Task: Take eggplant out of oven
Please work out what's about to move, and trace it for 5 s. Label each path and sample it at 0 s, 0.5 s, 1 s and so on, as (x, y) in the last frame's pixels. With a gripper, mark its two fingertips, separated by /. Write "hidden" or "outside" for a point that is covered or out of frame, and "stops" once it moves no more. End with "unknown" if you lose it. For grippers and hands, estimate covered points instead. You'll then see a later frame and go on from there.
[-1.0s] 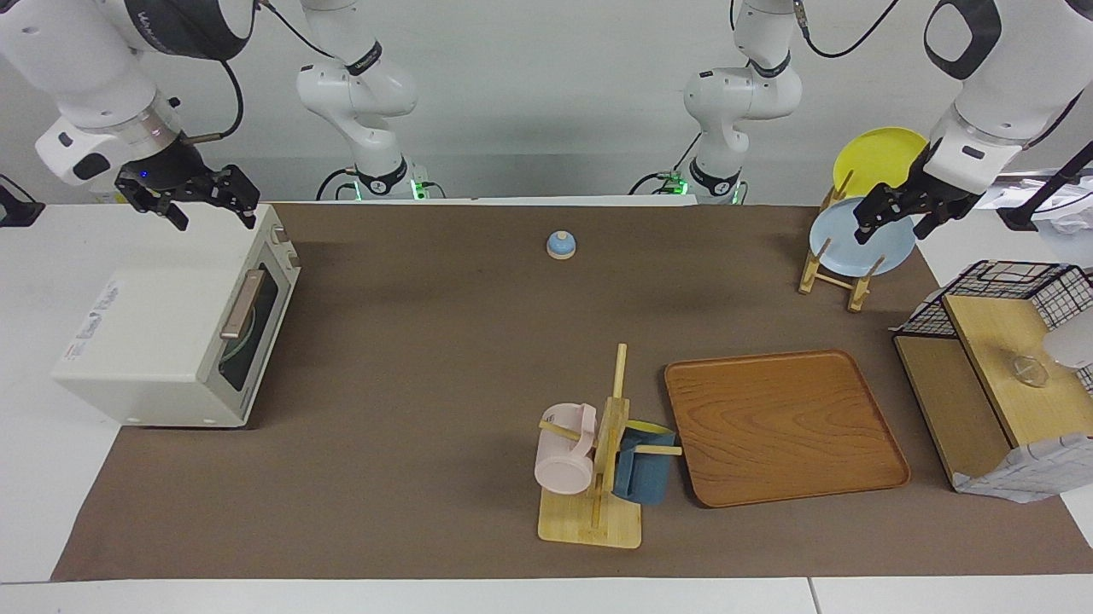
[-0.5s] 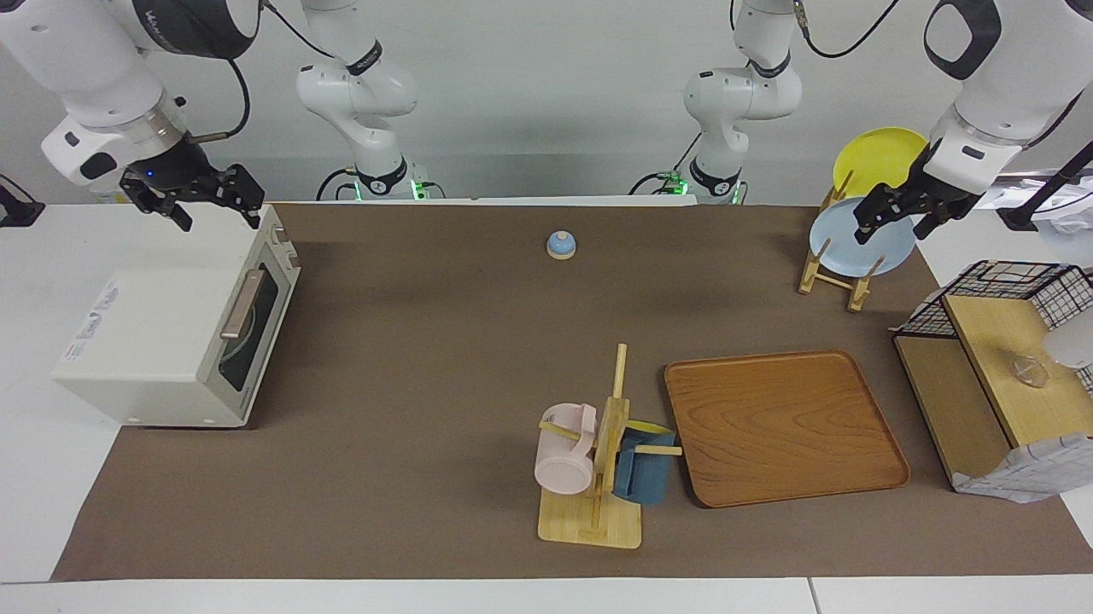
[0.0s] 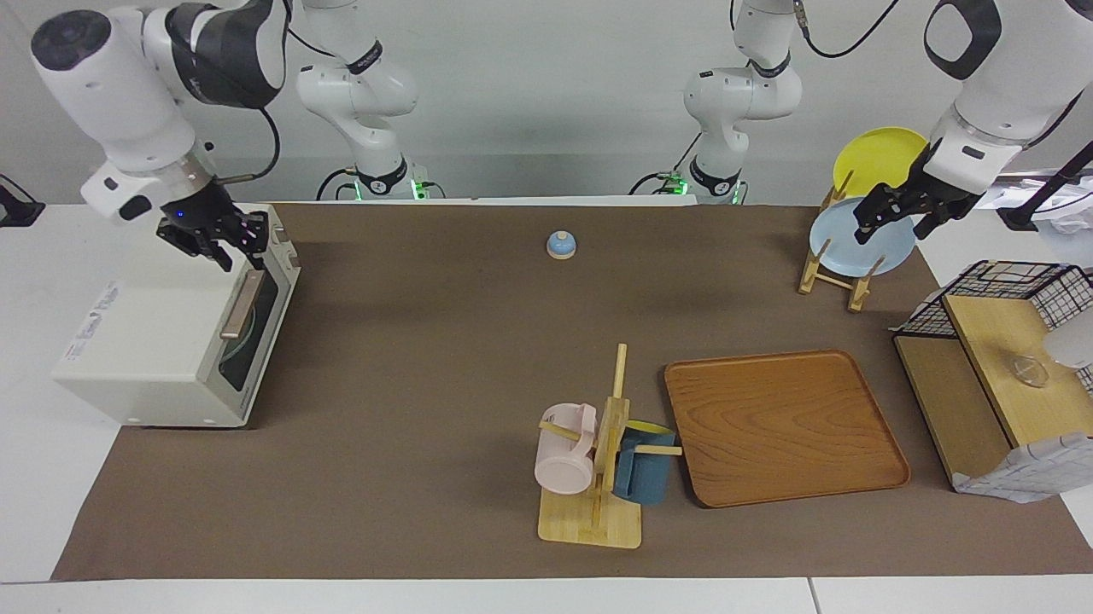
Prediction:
toaster oven door: (249, 324) (249, 324) (274, 333) (309, 348) stops
pale green plate: hidden hidden hidden (244, 332) (249, 336) (254, 336) (296, 337) (358, 338) (552, 343) stops
dark purple eggplant: hidden hidden hidden (232, 335) (238, 339) (243, 341) (285, 340) (346, 338) (541, 341) (565, 339) (565, 339)
robot's left gripper: (865, 239)/(921, 232) (865, 239)/(921, 232) (865, 239)/(921, 232) (865, 239)/(921, 232) (865, 239)/(921, 232) (865, 239)/(921, 232) (865, 239)/(921, 232) (868, 238)/(923, 231) (896, 234)/(948, 224) (881, 254)/(930, 242) (700, 332)/(742, 317)
robot's right gripper: (231, 269)/(259, 267) (243, 296)/(243, 296) (300, 320)/(301, 320) (356, 370)/(356, 370) (289, 329)/(321, 329) (289, 336)/(319, 337) (302, 336)/(306, 336) (413, 325)/(415, 325) (600, 343)/(603, 344) (573, 344)/(595, 349) (423, 351)/(430, 352)

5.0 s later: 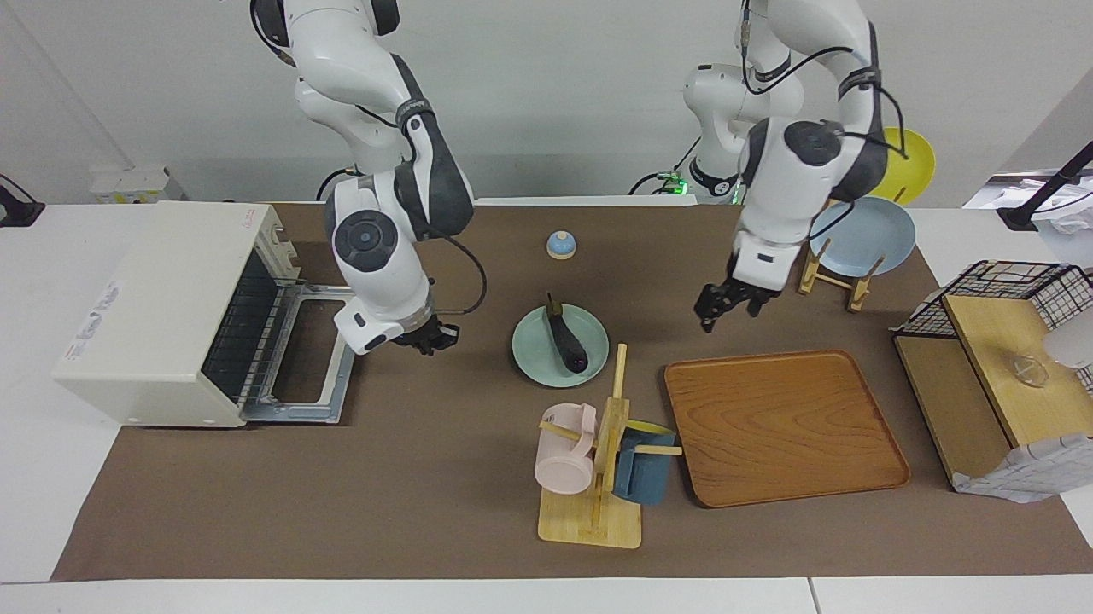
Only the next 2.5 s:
toaster oven door: (311, 351) (311, 351) (305, 347) (262, 329) (249, 324) (249, 324)
dark purple eggplant: (565, 339) (565, 339) (567, 339) (724, 362) (792, 401) (789, 411)
robot's left gripper: (709, 330)/(751, 314) (565, 345)/(606, 334) (568, 359)/(589, 352) (706, 378)/(726, 370) (785, 425)/(807, 421) (839, 315)/(891, 303)
robot's right gripper: (426, 350)/(435, 351) (380, 355)/(381, 355) (356, 353)/(357, 353) (259, 305)/(275, 305) (202, 207)/(265, 206) (200, 219)/(261, 219)

